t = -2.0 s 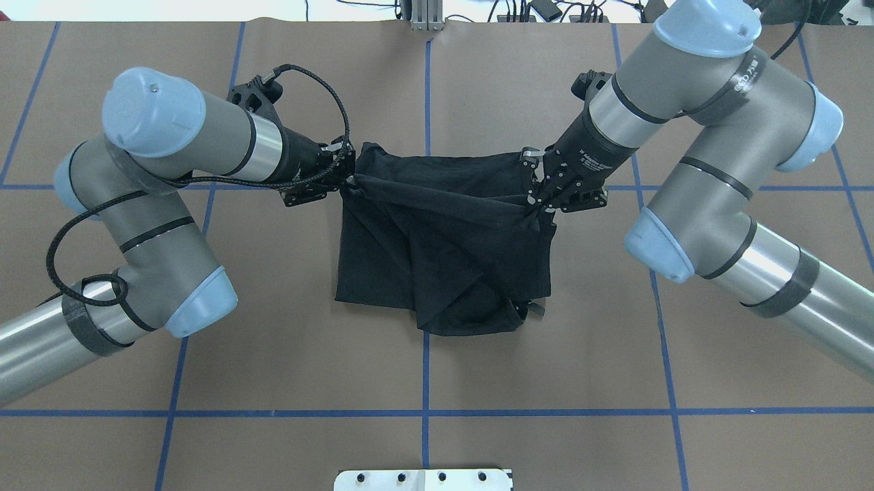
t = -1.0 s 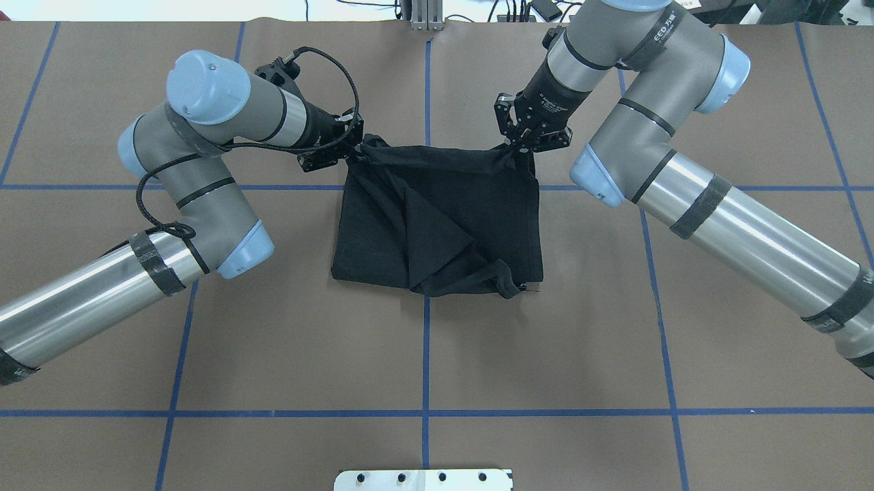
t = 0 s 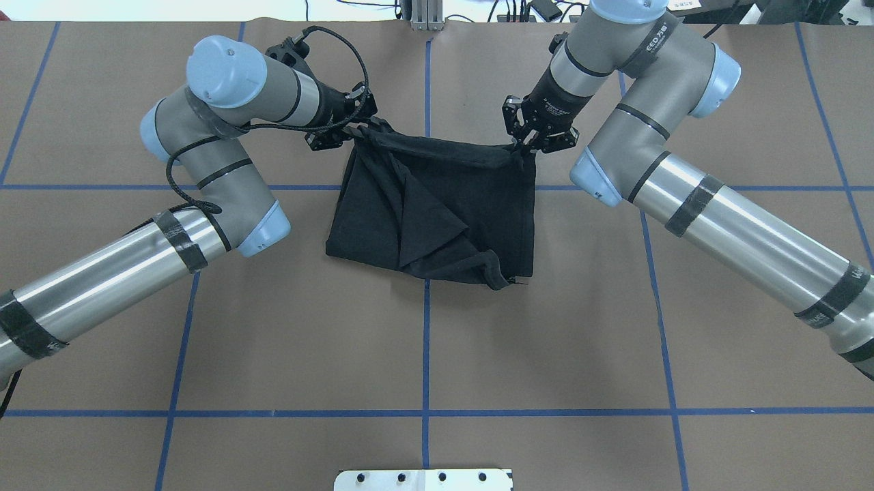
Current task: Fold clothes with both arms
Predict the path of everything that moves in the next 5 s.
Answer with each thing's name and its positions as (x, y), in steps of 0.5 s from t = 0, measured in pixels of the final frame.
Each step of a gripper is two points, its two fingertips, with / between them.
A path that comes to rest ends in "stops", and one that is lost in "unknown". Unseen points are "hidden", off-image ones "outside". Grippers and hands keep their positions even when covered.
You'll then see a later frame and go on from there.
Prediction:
robot's left gripper: (363, 134)/(375, 123) (341, 113)/(375, 80) (326, 101)/(361, 65) (286, 109)/(322, 75) (254, 120)/(290, 89) (243, 130)/(279, 100) (240, 132)/(275, 102) (241, 133)/(276, 103) (242, 133)/(277, 103) (243, 133)/(278, 103) (248, 129)/(284, 99)
robot's right gripper: (515, 153)/(520, 155) (511, 128)/(539, 144) (446, 146)/(494, 167) (385, 200)/(437, 211) (362, 267)/(413, 259) (377, 259)/(419, 240) (382, 261)/(416, 238) (391, 266)/(421, 245) (406, 259)/(417, 251) (415, 237)/(416, 236) (444, 182)/(446, 181)

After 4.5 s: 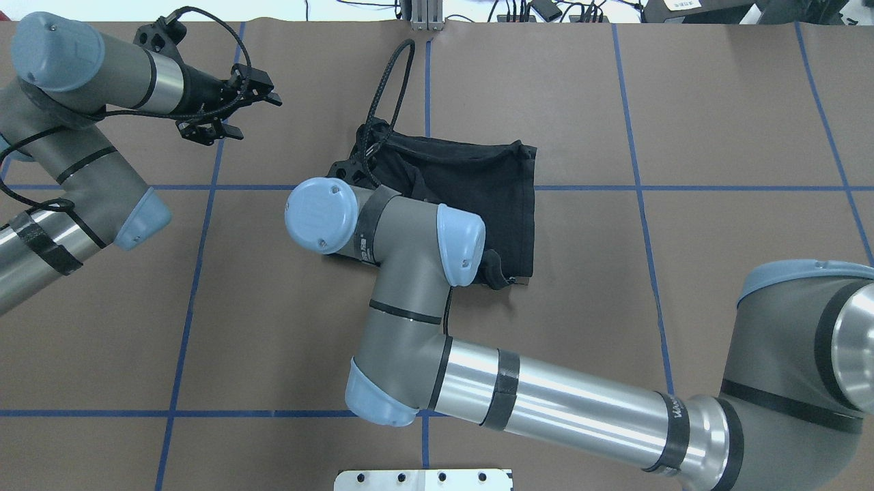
robot's left gripper: (243, 133)/(278, 102) (249, 129)/(285, 98) (253, 125)/(289, 94) (255, 123)/(291, 92) (276, 113)/(312, 82) (337, 120)/(362, 101) (387, 109)/(387, 109) (382, 114)/(382, 114) (401, 127)/(401, 127) (391, 129)/(391, 129) (359, 100)/(359, 100)
robot's right gripper: (416, 235)/(417, 234) (447, 179)/(449, 178) (509, 153)/(510, 152) (522, 157)/(526, 155) (506, 148)/(545, 128) (512, 114)/(560, 98) (520, 99)/(569, 85) stops

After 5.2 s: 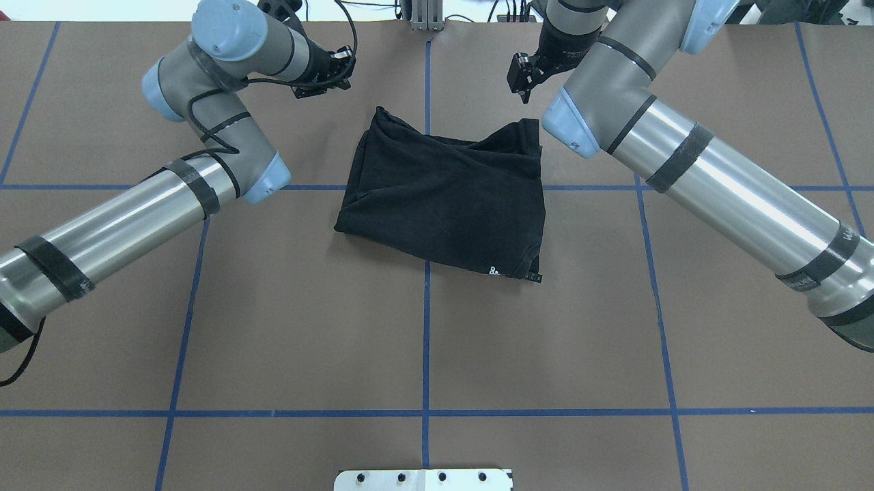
robot's left gripper: (346, 85)/(346, 85) (290, 50)/(290, 50) (197, 50)/(219, 40) (58, 60)/(104, 61) outside/(27, 69) outside outside outside outside outside outside
robot's right gripper: (526, 100)/(576, 86) (552, 80)/(602, 67) (616, 70)/(666, 57) (712, 87)/(760, 69) (807, 102)/(858, 83) (863, 118)/outside outside outside outside outside outside

